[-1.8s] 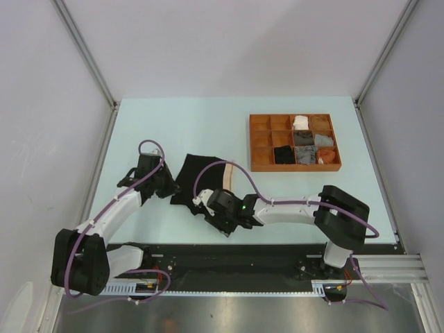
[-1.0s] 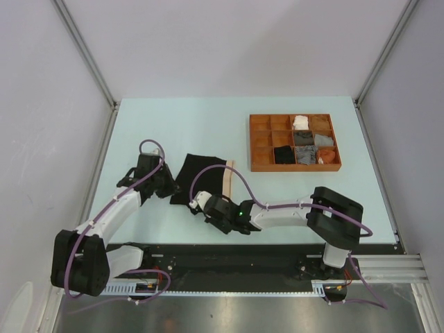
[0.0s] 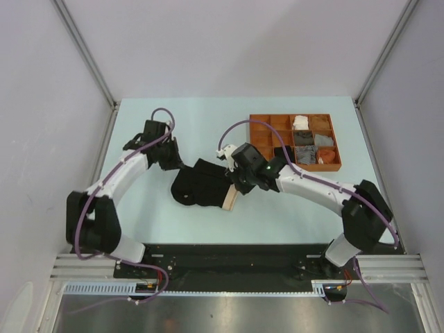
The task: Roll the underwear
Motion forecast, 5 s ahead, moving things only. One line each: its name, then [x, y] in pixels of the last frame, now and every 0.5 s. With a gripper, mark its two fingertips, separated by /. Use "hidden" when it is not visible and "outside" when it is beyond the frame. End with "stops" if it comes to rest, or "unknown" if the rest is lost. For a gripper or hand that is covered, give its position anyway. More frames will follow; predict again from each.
robot's left gripper: [183, 166]/[183, 166] [191, 157]/[191, 157] [183, 160]/[189, 159] [174, 164]/[192, 161] [188, 167]/[202, 162] [192, 174]/[204, 170] [199, 173]/[205, 171] [202, 166]/[202, 166] [196, 156]/[196, 156] [181, 151]/[192, 146] [207, 180]/[218, 176]
robot's right gripper: [237, 188]/[237, 188] [239, 181]/[239, 181] [238, 176]/[238, 176] [233, 170]/[242, 164] [221, 179]/[227, 177] [224, 192]/[229, 190] [226, 196]/[230, 195] stops

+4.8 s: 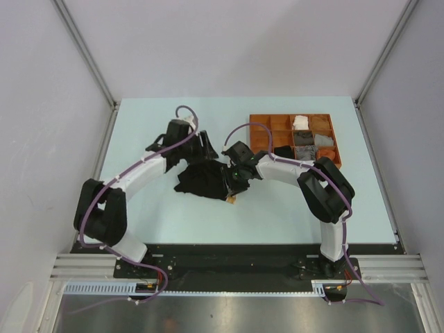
black underwear with beige waistband: [207, 178] [207, 178] [207, 178] [207, 178] [207, 178] [207, 177] [207, 176] [210, 171] [212, 166] stops
robot's left gripper: [205, 159]/[217, 156] [194, 179]/[206, 175] [178, 177]/[192, 172] [175, 196]/[190, 191] [174, 193]/[187, 187] [177, 191]/[187, 183] [185, 177]/[186, 176] [193, 161]/[193, 161] [176, 153]/[193, 150] [187, 194]/[201, 188] [199, 193]/[208, 186]
robot's right gripper: [225, 196]/[230, 195] [225, 196]/[231, 195] [225, 189]/[235, 187] [230, 191]/[240, 190] [232, 198]/[242, 197] [230, 200]/[240, 198] [225, 203]/[235, 201] [216, 207]/[228, 204] [230, 168]/[241, 168] [229, 174]/[235, 174] [231, 179]/[232, 179]

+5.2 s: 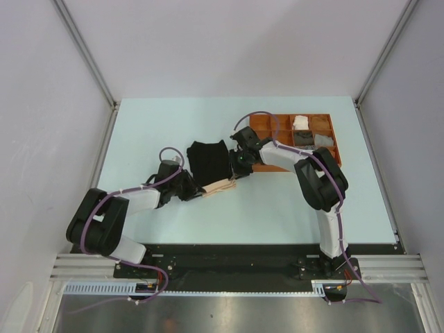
black underwear with beige waistband: [212, 166] [211, 169] [211, 170] [210, 172] [211, 173] [212, 174] [210, 174] [208, 175] [210, 175] [212, 175] [214, 175]
robot's left gripper: [203, 193]/[205, 191] [203, 194]/[203, 194] [201, 196]/[201, 196] [199, 197]/[199, 197] stops
robot's right gripper: [229, 179]/[233, 179] [226, 181]/[236, 181] [228, 186]/[239, 186] [230, 192]/[230, 192] [231, 192]/[231, 192] [232, 196]/[232, 196] [229, 193]/[229, 193] [213, 190]/[213, 190] [228, 197]/[240, 195] [223, 181]/[235, 182] [231, 195]/[234, 195]

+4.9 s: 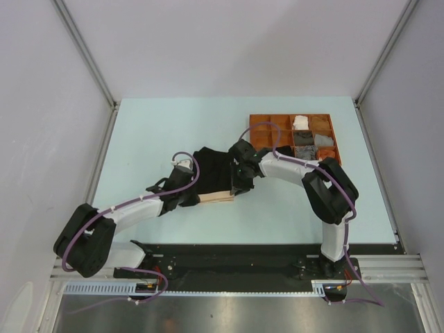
robot's left gripper: [199, 199]/[199, 199] [199, 200]/[199, 200] [197, 200]/[197, 200] [197, 199]/[197, 199] [196, 198]/[196, 198] [192, 196]/[195, 195] [200, 185]/[206, 184] [207, 196]/[212, 194] [207, 197]/[210, 196] [209, 196]/[212, 195] [205, 197]/[210, 196]
robot's right gripper: [231, 194]/[234, 194] [229, 199]/[234, 199] [232, 199]/[232, 199] [232, 195]/[232, 195] [217, 187]/[217, 187] [230, 199]/[230, 199] [230, 199]/[230, 199] [231, 199]/[231, 199] [228, 194]/[228, 194] [211, 191]/[211, 191] [213, 195]/[213, 195]

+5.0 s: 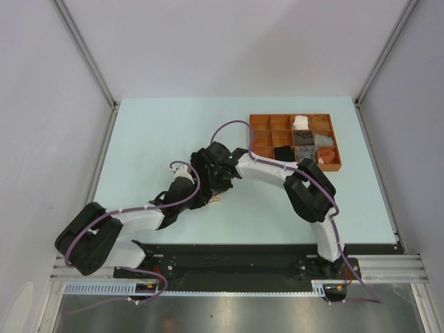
robot's left gripper: [206, 197]/[210, 196] [193, 193]/[203, 191] [192, 201]/[196, 200] [195, 199]/[195, 199] [195, 198]/[195, 198] [185, 201]/[193, 199] [183, 194]/[194, 190] [185, 190]/[196, 185] [189, 188]/[199, 183] [186, 191]/[196, 185] [182, 192]/[193, 185]
robot's right gripper: [213, 195]/[213, 195] [212, 196]/[212, 196] [212, 196]/[212, 196] [206, 195]/[206, 195] [199, 198]/[199, 198] [198, 200]/[198, 200] [198, 200]/[198, 200] [198, 200]/[198, 200] [200, 199]/[200, 199] [197, 199]/[197, 199] [193, 199]/[196, 198]

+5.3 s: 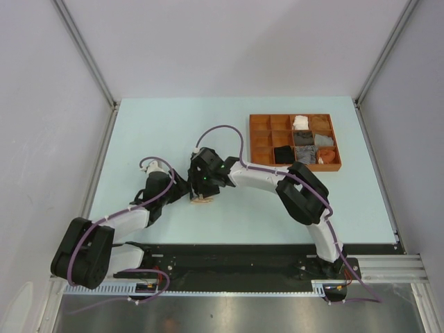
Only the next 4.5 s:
black underwear with beige waistband: [202, 176] [203, 175] [203, 175] [203, 175] [203, 175] [204, 175] [200, 176] [196, 179] [193, 180] [191, 180]
robot's left gripper: [178, 191]/[190, 184] [179, 192]/[191, 185] [188, 185]/[201, 182] [193, 187]/[206, 185] [199, 185]/[206, 184] [203, 183]/[203, 183] [198, 185]/[198, 185] [192, 190]/[192, 190] [187, 192]/[187, 192] [187, 191]/[187, 191]
robot's right gripper: [190, 199]/[202, 197] [187, 189]/[200, 186] [211, 178]/[223, 178] [212, 181]/[224, 181] [214, 181]/[225, 182] [214, 182]/[226, 182] [210, 182]/[221, 183] [203, 184]/[213, 186] [199, 182]/[207, 185] [194, 181]/[201, 184]

